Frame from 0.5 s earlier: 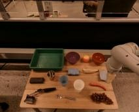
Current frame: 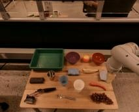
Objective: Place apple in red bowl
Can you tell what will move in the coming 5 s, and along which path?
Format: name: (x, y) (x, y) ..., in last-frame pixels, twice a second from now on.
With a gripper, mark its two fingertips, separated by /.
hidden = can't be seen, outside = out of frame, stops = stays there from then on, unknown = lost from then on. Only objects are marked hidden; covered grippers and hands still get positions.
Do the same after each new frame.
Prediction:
robot's right gripper: (108, 81)/(104, 65) (108, 81)/(104, 65) (108, 81)/(104, 65) (105, 78)/(101, 63) (104, 77)/(99, 62) (101, 75)/(97, 61) (98, 73)/(94, 59) (96, 71)/(92, 58) (94, 70)/(90, 58) (93, 69)/(89, 57) (91, 68)/(87, 56)

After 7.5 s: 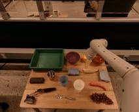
red-yellow apple: (85, 58) (85, 58) (85, 58) (86, 59) (86, 59) (86, 58) (87, 58) (87, 57) (87, 56) (87, 56) (88, 55)
robot's right gripper: (86, 65)/(83, 53) (87, 64)/(84, 52) (87, 62)/(84, 51) (89, 61)/(86, 50) (90, 61)/(86, 50) (88, 61)/(84, 50) (87, 61)/(83, 51) (86, 61)/(83, 52) (86, 60)/(83, 52) (85, 57)/(84, 54) (86, 57)/(85, 53)

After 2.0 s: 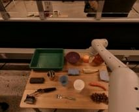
red-yellow apple: (86, 59) (86, 58) (87, 58) (87, 57) (87, 56) (87, 56) (88, 55) (88, 55) (88, 54) (88, 54) (89, 53)
robot's right gripper: (90, 61)/(86, 50) (88, 61)/(84, 50) (87, 61)/(83, 51) (86, 61)/(83, 52) (86, 60)/(83, 52) (85, 57)/(84, 54) (86, 57)/(85, 53) (86, 55)/(85, 53) (87, 54)/(86, 52) (88, 53)/(87, 52) (89, 53)/(89, 52)

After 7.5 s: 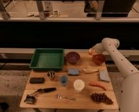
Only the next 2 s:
red-yellow apple: (92, 52) (92, 51) (93, 50) (94, 49) (96, 49)
robot's right gripper: (92, 52)/(92, 50) (93, 51)/(93, 50) (93, 50)/(93, 49) (94, 49)/(93, 48) (98, 48)/(98, 48)

